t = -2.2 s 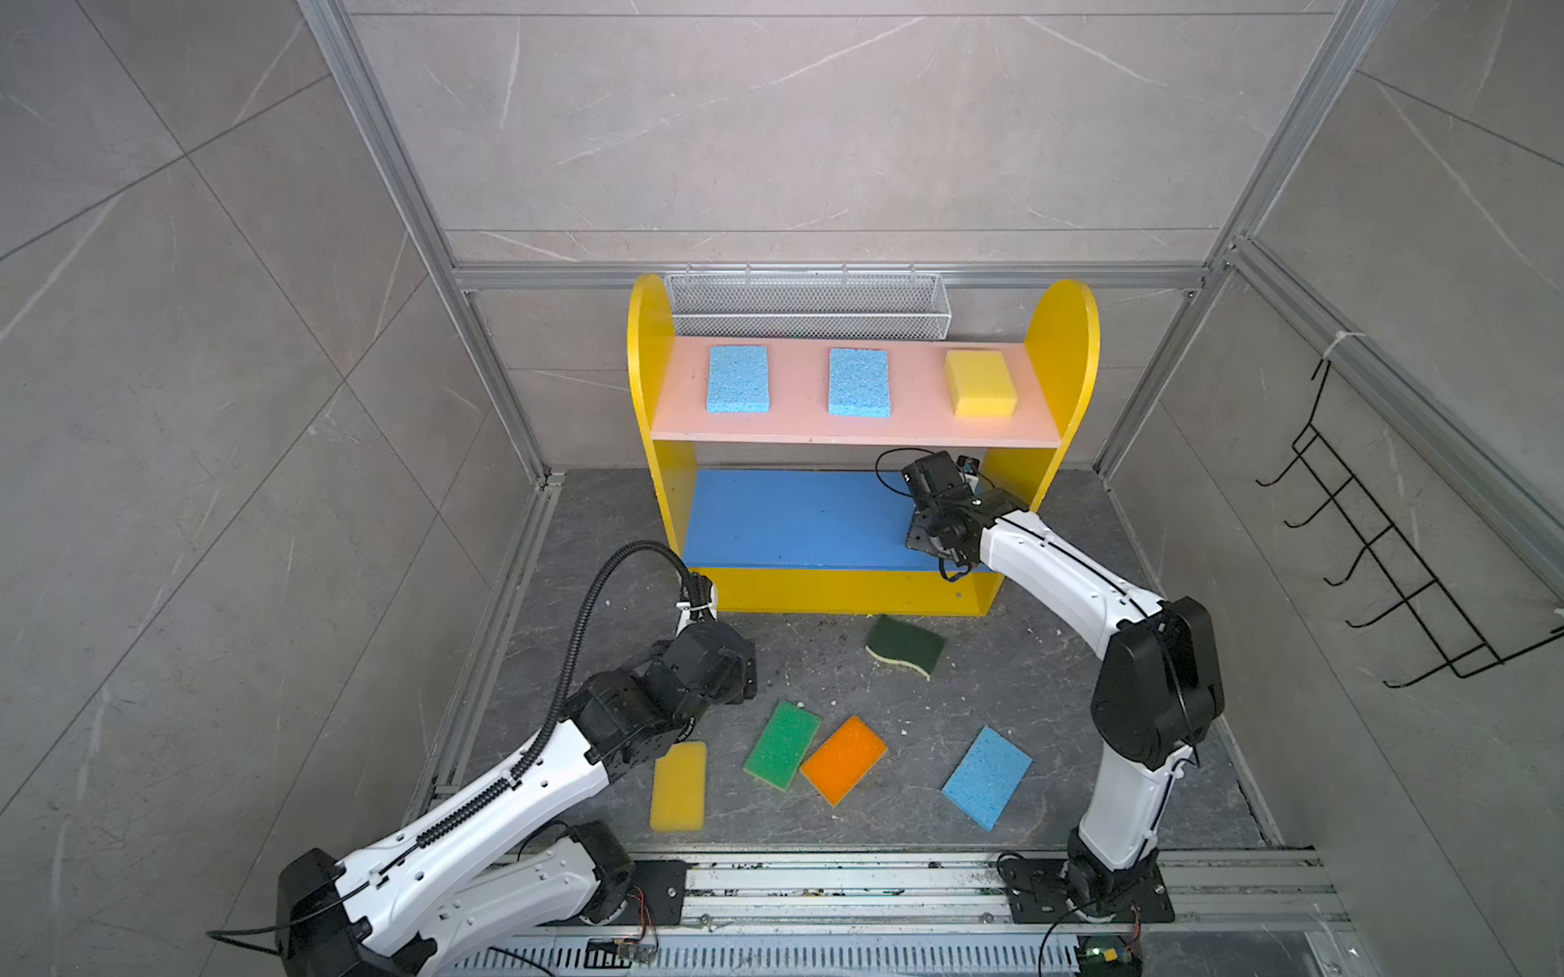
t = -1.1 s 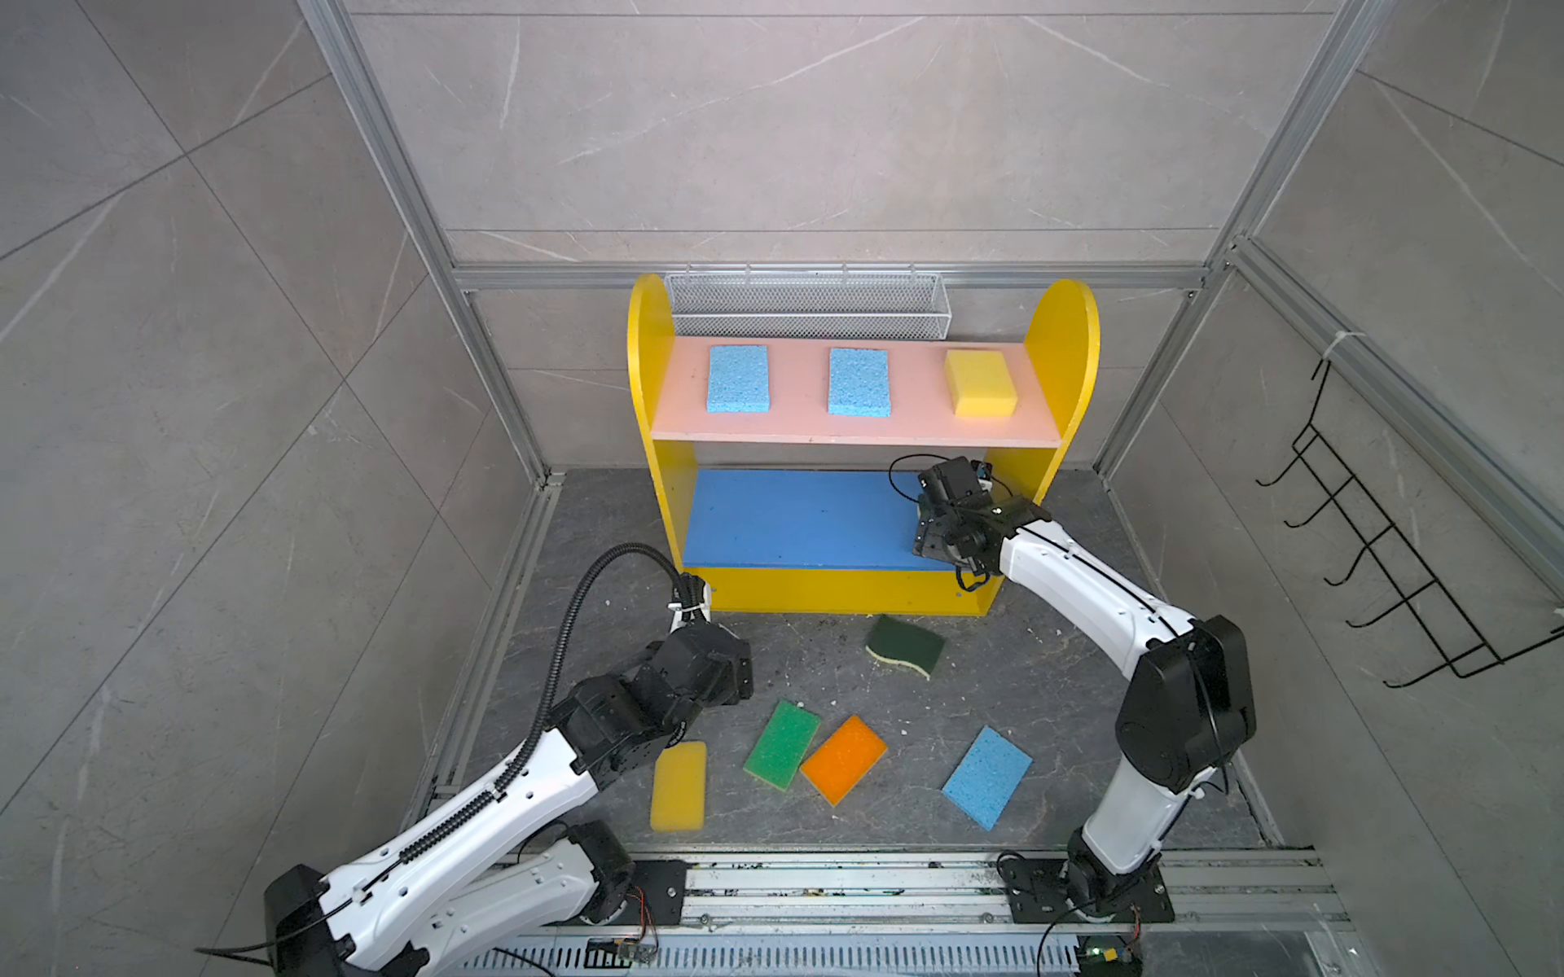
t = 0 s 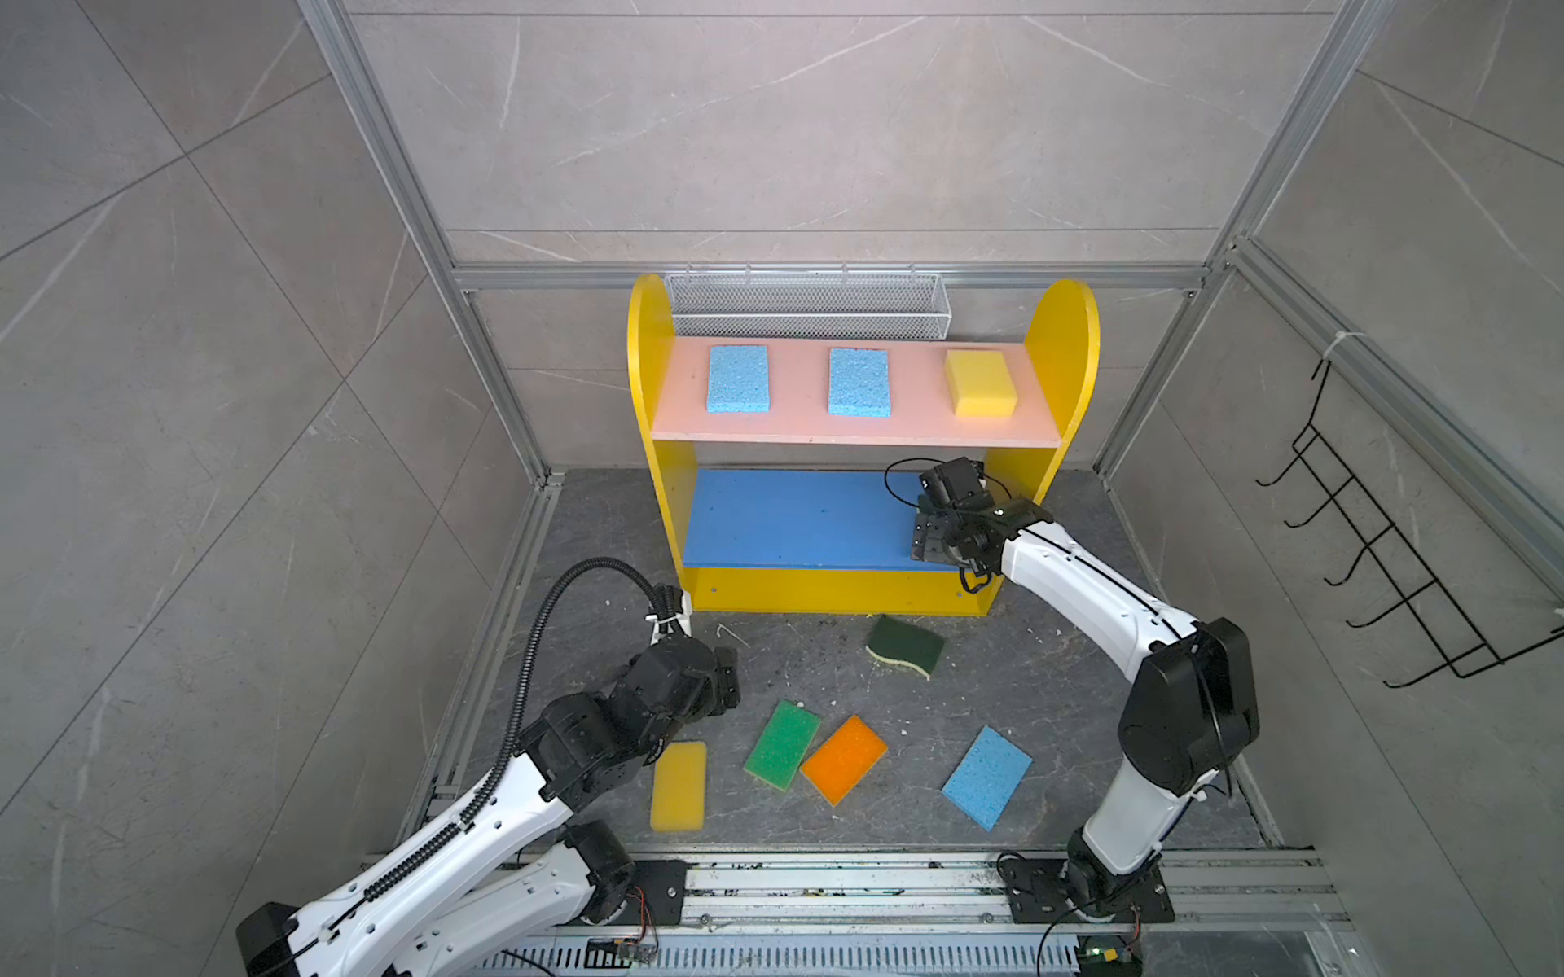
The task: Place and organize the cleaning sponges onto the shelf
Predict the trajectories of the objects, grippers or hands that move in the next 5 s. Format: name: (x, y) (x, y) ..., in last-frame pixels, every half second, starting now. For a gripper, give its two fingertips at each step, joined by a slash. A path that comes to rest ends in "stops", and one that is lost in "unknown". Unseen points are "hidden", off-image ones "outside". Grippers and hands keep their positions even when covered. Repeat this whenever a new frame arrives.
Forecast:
bright green sponge: (782, 745) (782, 745) (782, 745) (782, 745) (782, 745) (782, 745) hidden hidden (804, 669) (828, 596) (849, 531)
robot's left gripper: (681, 660)/(735, 655) (683, 661)/(737, 656) (685, 661)/(738, 656) (689, 664)/(743, 660) (696, 711)/(752, 714) (735, 761)/(792, 779) (744, 761)/(799, 786) (751, 760)/(800, 781) (754, 723)/(797, 735) (802, 609)/(848, 613) (830, 558)/(874, 560)
robot's right gripper: (927, 540)/(985, 547) (912, 539)/(967, 543) (911, 540)/(965, 545) (926, 562)/(982, 569) (938, 616)/(998, 622) (957, 663)/(1020, 669) (966, 662)/(1033, 669) (973, 667)/(1043, 674) stops

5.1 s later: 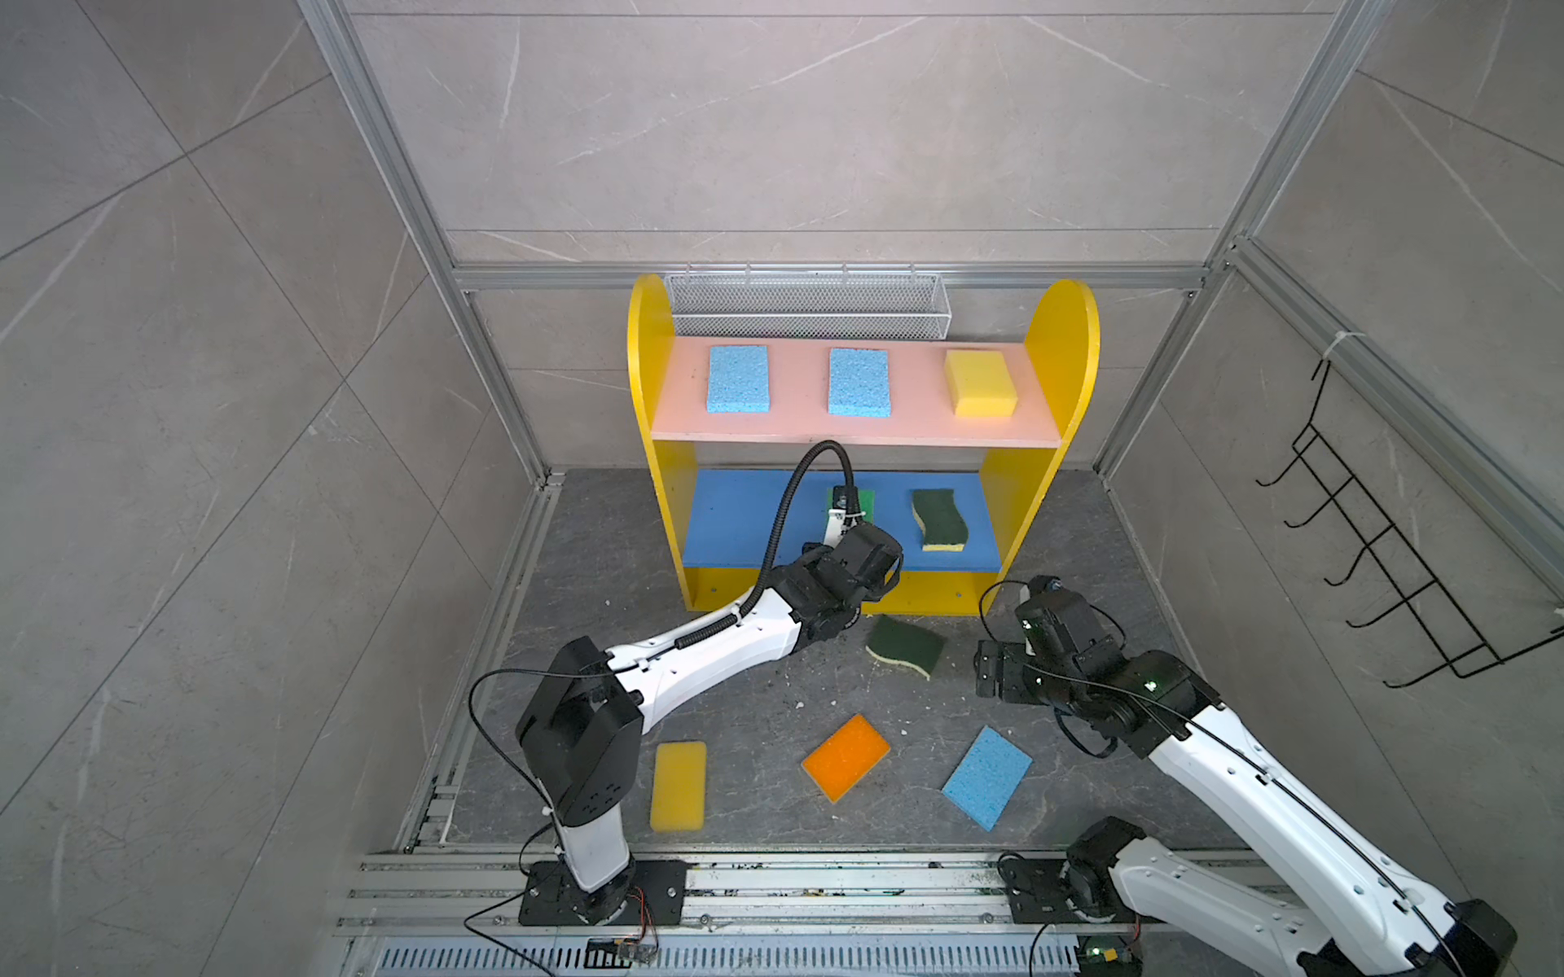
robot's left gripper: (827, 553)/(869, 554) (820, 541)/(861, 541) (818, 541)/(859, 541) (817, 541)/(861, 540) (817, 540)/(862, 540) (815, 539)/(862, 541) (811, 539)/(860, 541) (829, 572)/(882, 582) (729, 645)/(792, 643) (667, 725)/(732, 713) (671, 726)/(734, 711)
robot's right gripper: (976, 662)/(1045, 666) (973, 664)/(1041, 667) (966, 663)/(1033, 667) (966, 664)/(1033, 667) (966, 666)/(1032, 669) (965, 667)/(1031, 670) (964, 670)/(1030, 673) (964, 670)/(1028, 673) (966, 676)/(1030, 679) (960, 675)/(1024, 678) (896, 630)/(955, 624)

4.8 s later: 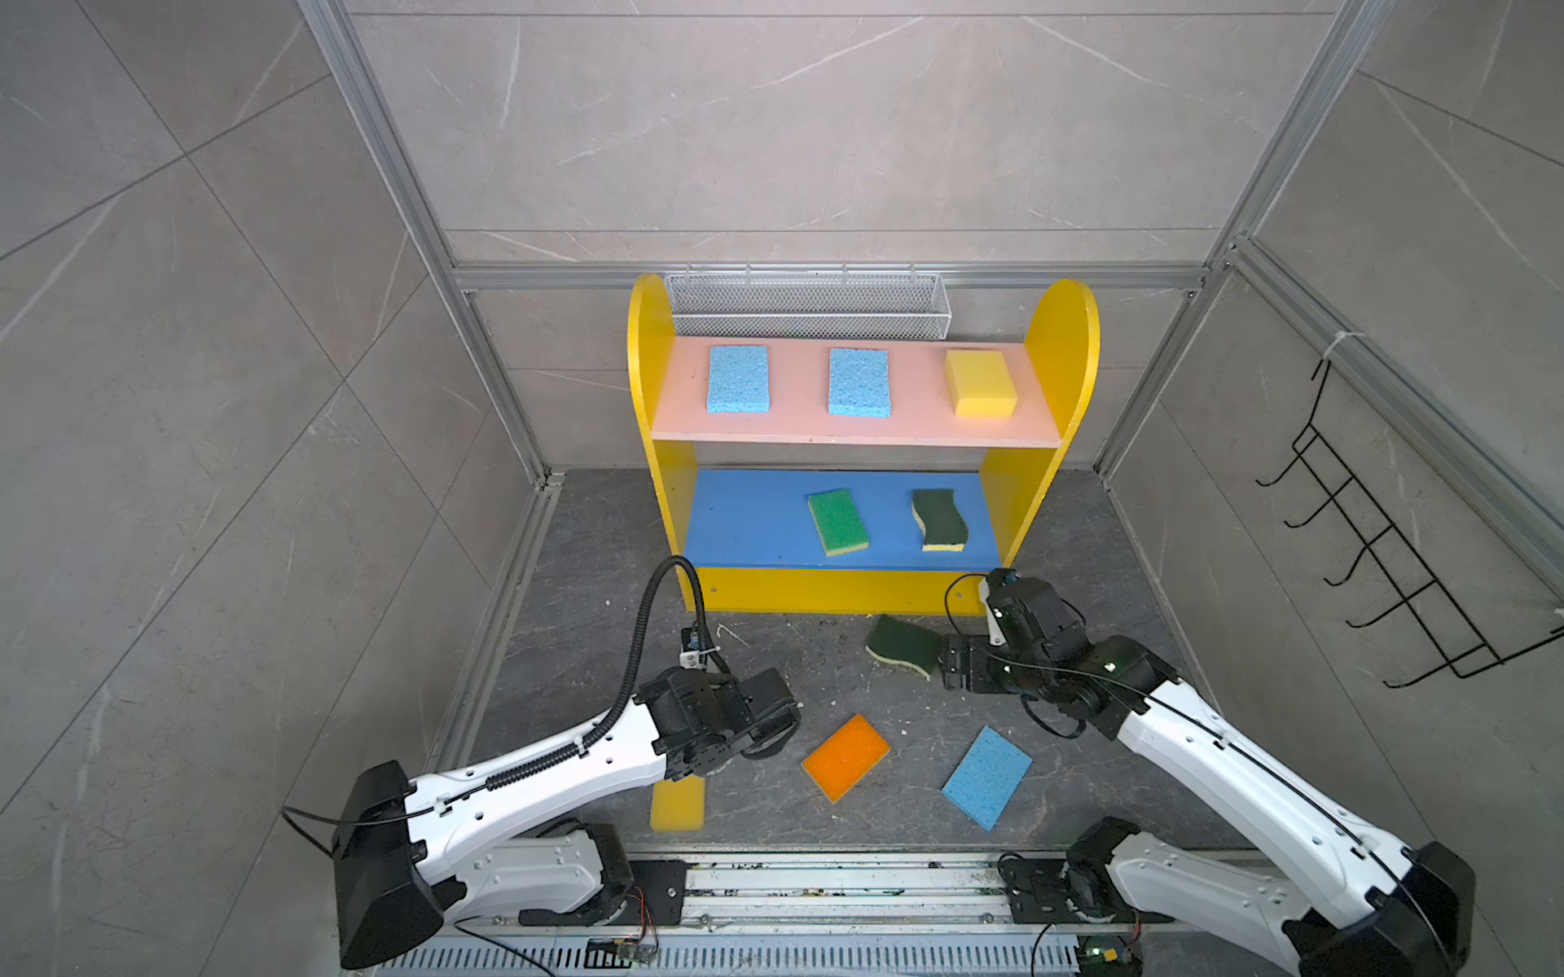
robot's left gripper: (672, 726)/(734, 713) (660, 734)/(722, 718) (665, 718)/(727, 704) (656, 720)/(717, 703) (654, 719)/(715, 702) (650, 718)/(711, 701) (645, 723)/(705, 706) stops
robot's right gripper: (936, 656)/(996, 656) (845, 589)/(902, 582) (819, 542)/(877, 534) (813, 541)/(870, 530) (816, 537)/(870, 526) (820, 532)/(867, 528) (836, 523)/(881, 525) (830, 526)/(875, 528) stops

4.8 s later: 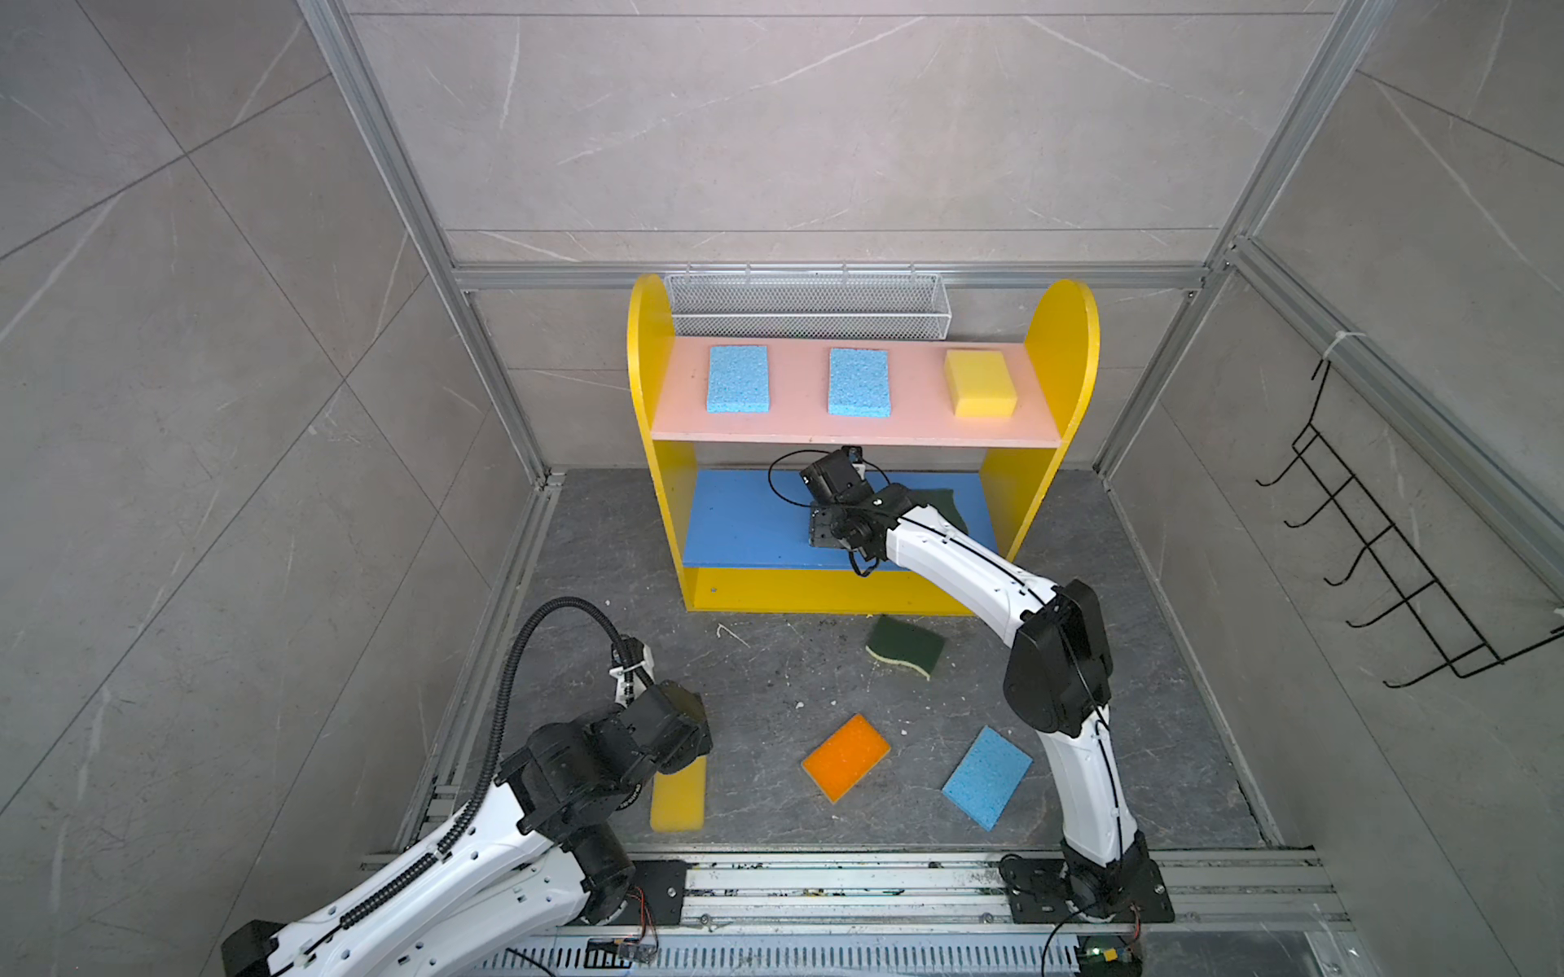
robot's left gripper: (639, 727)/(699, 710) (639, 728)/(700, 712) (639, 729)/(700, 713) (637, 731)/(698, 715) (639, 733)/(700, 717) (635, 743)/(696, 727) (628, 751)/(690, 732) (632, 795)/(698, 772) (645, 810)/(712, 788) (672, 799)/(718, 787) (721, 687)/(763, 683)
robot's right gripper: (821, 524)/(863, 525) (821, 529)/(871, 528) (826, 539)/(878, 537) (821, 544)/(871, 539) (819, 548)/(870, 543) (828, 553)/(884, 544) (836, 562)/(892, 550) (889, 600)/(950, 586) (913, 615)/(978, 601) (939, 619)/(1006, 609) (952, 623)/(1020, 616)

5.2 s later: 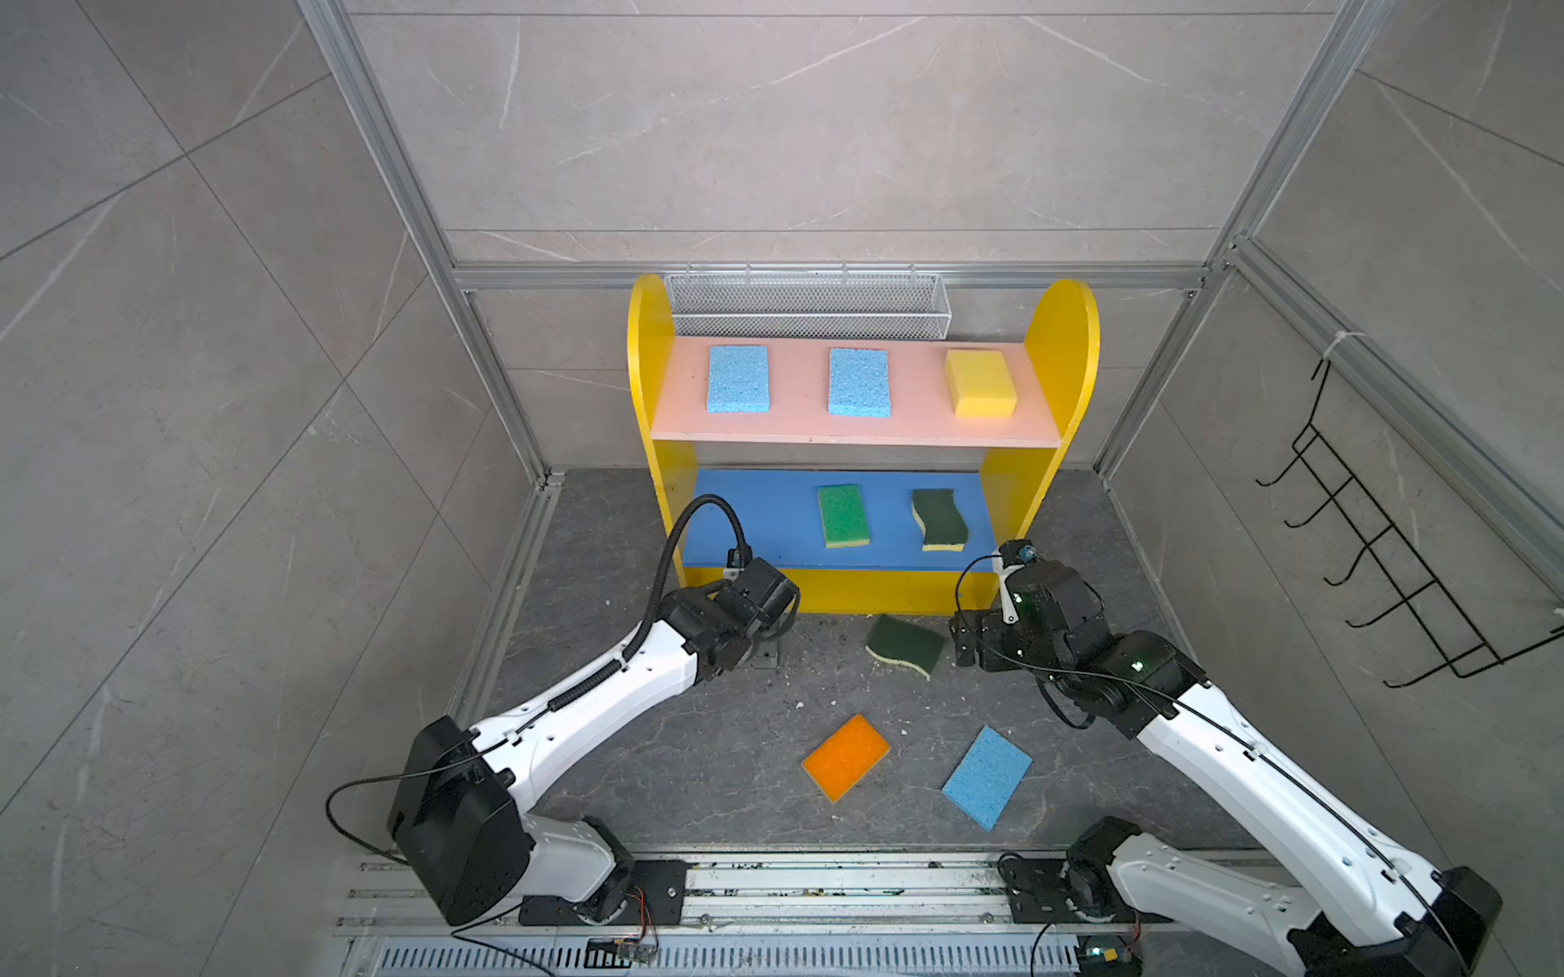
robot's left gripper: (724, 641)/(766, 641) (713, 566)/(753, 569) (712, 538)/(750, 540) (717, 530)/(755, 531) (723, 520)/(764, 520) (719, 521)/(766, 520) (716, 530)/(764, 528) (719, 534)/(763, 530) (721, 540)/(764, 535) stops

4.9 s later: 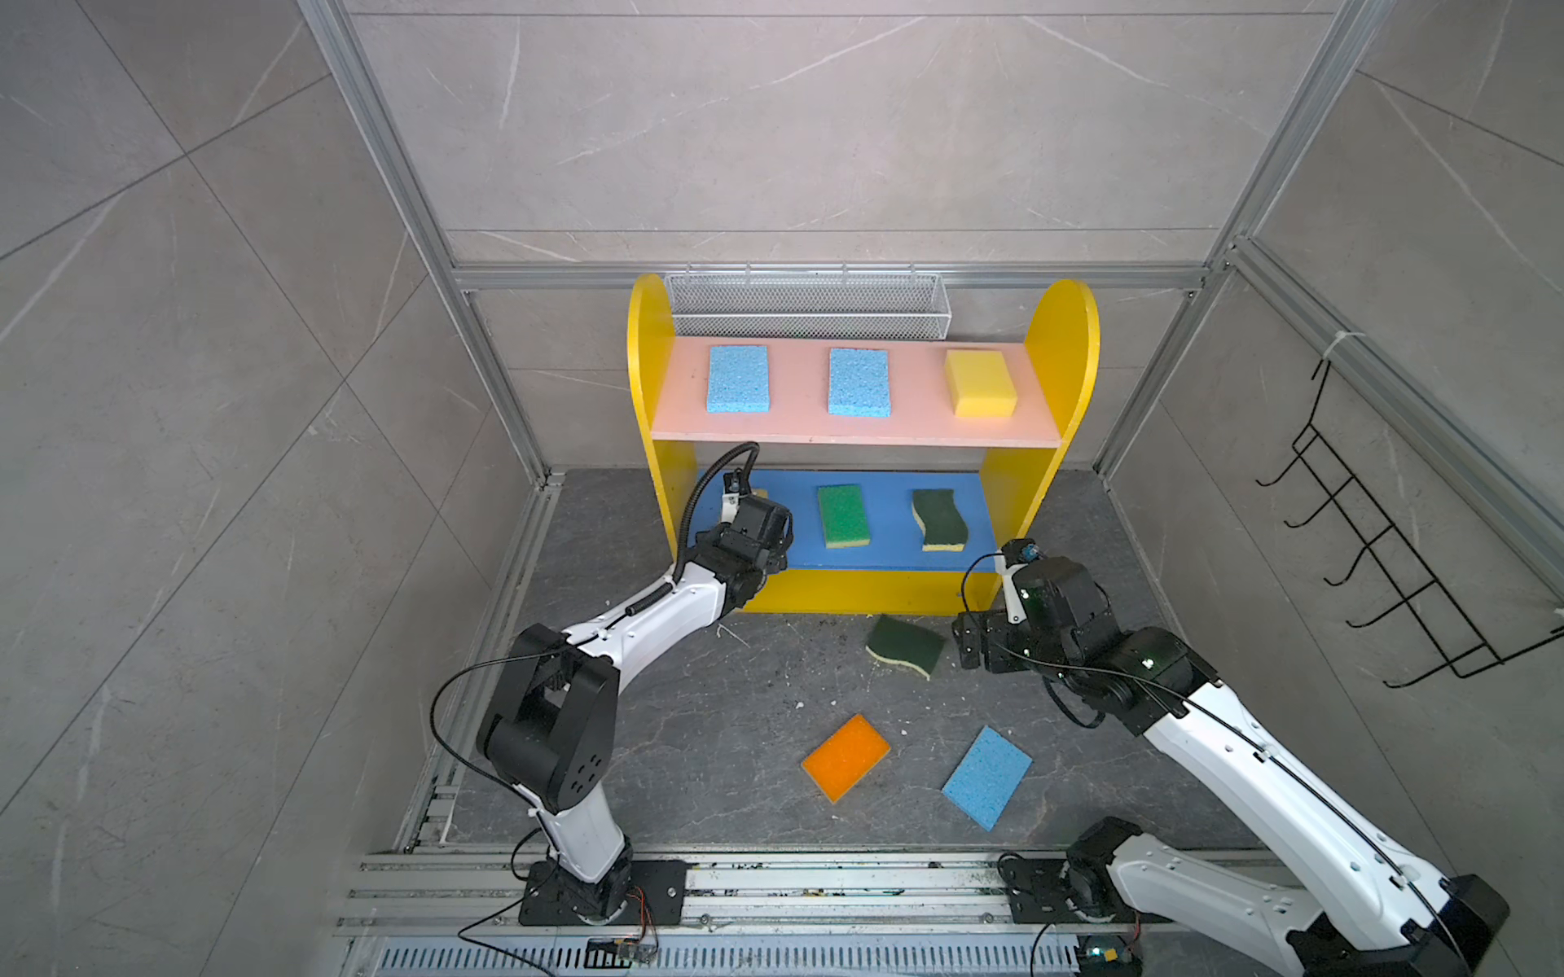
robot's left gripper: (717, 544)/(767, 538) (708, 569)/(763, 562) (657, 619)/(718, 611) (654, 659)/(710, 652) (642, 680)/(691, 671) stops
robot's right gripper: (954, 628)/(1021, 620) (959, 630)/(1026, 623) (962, 649)/(1029, 646) (954, 651)/(1018, 650) (912, 631)/(965, 634) (834, 596)/(859, 599) (779, 556)/(793, 559) (768, 525)/(778, 528) (773, 504)/(780, 507) stops

